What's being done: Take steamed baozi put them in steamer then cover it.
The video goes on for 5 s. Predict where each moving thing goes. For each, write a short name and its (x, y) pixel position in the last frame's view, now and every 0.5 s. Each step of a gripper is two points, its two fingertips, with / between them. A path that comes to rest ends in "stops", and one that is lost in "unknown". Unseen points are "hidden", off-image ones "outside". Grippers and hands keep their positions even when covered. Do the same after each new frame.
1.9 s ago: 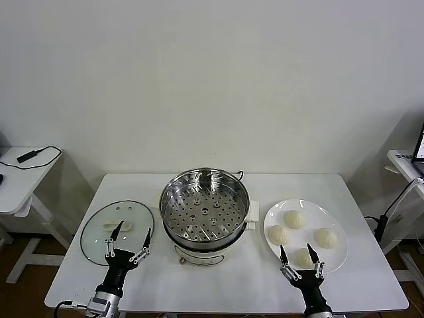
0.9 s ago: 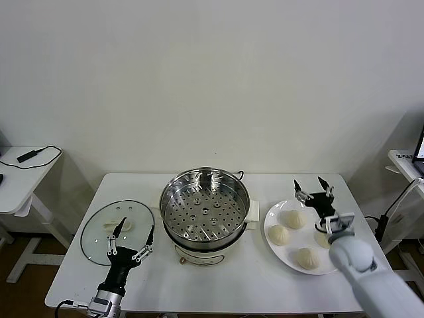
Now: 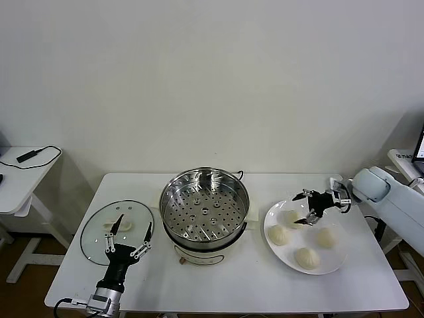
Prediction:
white steamed baozi: (295, 219) (295, 219) (295, 219) (283, 200) (259, 177) (222, 171) (208, 185) (205, 189) stops
robot's right gripper: (298, 205)/(302, 228) (296, 208)/(302, 229) (295, 209)/(303, 229) (289, 196)/(298, 212) (244, 159)/(260, 171) (211, 170)/(230, 176) (203, 182)/(221, 186) (197, 186)/(220, 191) (213, 174)/(236, 186) (273, 180)/(288, 201) (285, 209)/(295, 231)

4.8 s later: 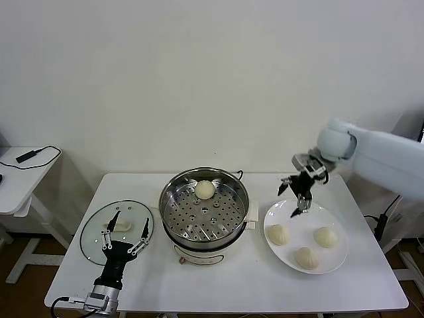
white steamed baozi: (279, 235) (279, 235) (279, 235) (280, 227) (269, 202) (231, 186) (196, 199) (184, 207) stops
robot's right gripper: (285, 200)/(296, 222) (281, 217)/(288, 239) (280, 223)/(286, 244) (283, 222)/(289, 239) (272, 179)/(281, 196) (225, 178)/(234, 195) (193, 190)/(200, 207) (185, 196)/(192, 213) (183, 193)/(193, 215) (232, 176)/(246, 198) (292, 201)/(306, 225)

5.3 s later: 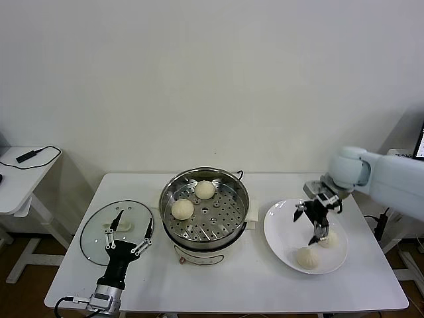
white steamed baozi: (307, 258) (307, 258) (307, 258) (305, 247) (292, 217) (246, 193) (217, 210) (211, 224) (208, 228) stops
robot's right gripper: (300, 224)/(314, 247) (303, 241)/(316, 264) (304, 246)/(316, 268) (306, 248)/(315, 265) (288, 194)/(301, 211) (234, 188)/(253, 198) (206, 211)/(227, 213) (203, 228)/(224, 226) (197, 227)/(224, 224) (234, 183)/(259, 196) (312, 189)/(327, 211)

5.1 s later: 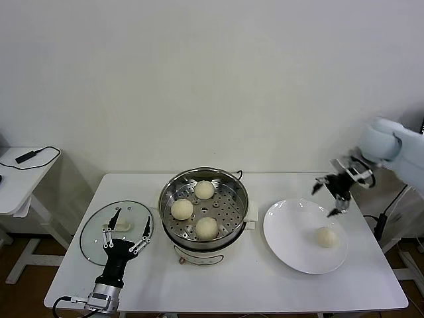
white steamed baozi: (326, 237) (326, 237) (326, 237) (326, 237) (322, 229) (305, 214) (274, 209) (244, 203) (226, 203) stops
robot's right gripper: (320, 196)/(334, 219) (332, 218)/(342, 241) (327, 223)/(335, 246) (325, 226)/(332, 246) (325, 224)/(330, 240) (302, 191)/(309, 207) (251, 173)/(258, 188) (228, 185)/(236, 200) (226, 194)/(234, 209) (227, 196)/(236, 213) (220, 186)/(231, 208)

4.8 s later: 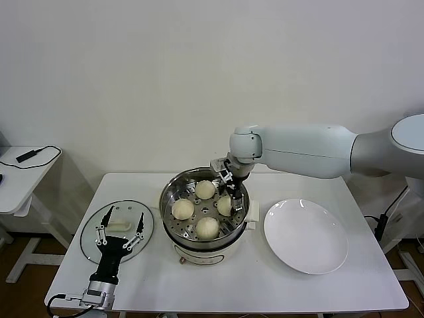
robot's left gripper: (112, 206)/(143, 213) (112, 205)/(142, 212) (112, 202)/(142, 210) (107, 200)/(135, 210) (112, 213)/(128, 228) (115, 218)/(122, 233) (113, 213)/(118, 227) (114, 208)/(118, 221) (114, 205)/(118, 219) (117, 211)/(119, 217) (119, 212)/(119, 214)
robot's right gripper: (225, 192)/(236, 213) (209, 169)/(216, 194) (223, 103)/(206, 127) (295, 117)/(267, 125) (334, 175)/(305, 176) (334, 202)/(305, 201) (331, 211)/(302, 209) (332, 214)/(303, 212) (332, 214)/(303, 212) (329, 214)/(300, 213) (328, 216)/(300, 214)

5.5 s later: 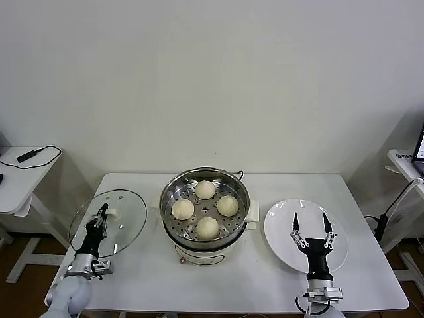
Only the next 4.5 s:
glass lid with white handle: (108, 224) (125, 205) (142, 185) (167, 191) (192, 196) (206, 199) (205, 201) (205, 203) stops
robot's left gripper: (108, 203)/(109, 205) (104, 182)/(106, 185) (131, 159)/(133, 162) (177, 162)/(178, 165) (201, 166)/(201, 169) (208, 172)/(209, 175) (208, 176)/(208, 179) stops

